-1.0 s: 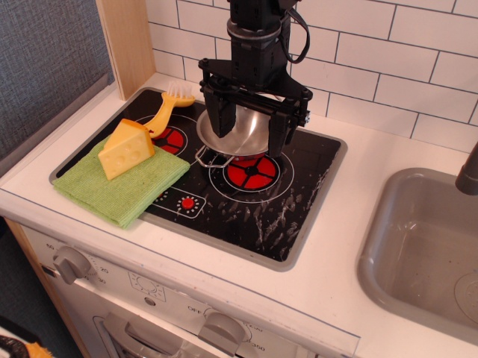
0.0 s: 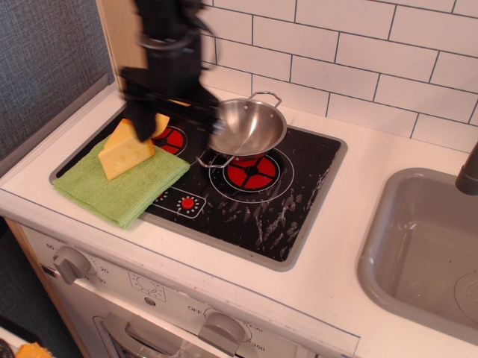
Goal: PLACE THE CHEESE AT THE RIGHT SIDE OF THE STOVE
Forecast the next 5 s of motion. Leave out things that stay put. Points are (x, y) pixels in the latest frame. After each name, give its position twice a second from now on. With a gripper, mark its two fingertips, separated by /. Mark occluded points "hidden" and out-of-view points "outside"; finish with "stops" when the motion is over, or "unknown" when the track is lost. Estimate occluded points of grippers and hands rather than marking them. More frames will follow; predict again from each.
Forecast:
yellow cheese wedge: (125, 148) (125, 148) (125, 148) (126, 148) (131, 145) (184, 106) (269, 142) (273, 186) (277, 191) stops
black robot gripper: (144, 141)/(196, 158) (103, 140)/(153, 154) (90, 151)/(140, 158) (102, 152)/(139, 162) (108, 152)/(137, 158) (160, 105)/(193, 119) (242, 143)/(275, 160) (247, 187)/(277, 203) (252, 196)/(280, 212) (244, 157)/(290, 179) (229, 127)/(283, 146)

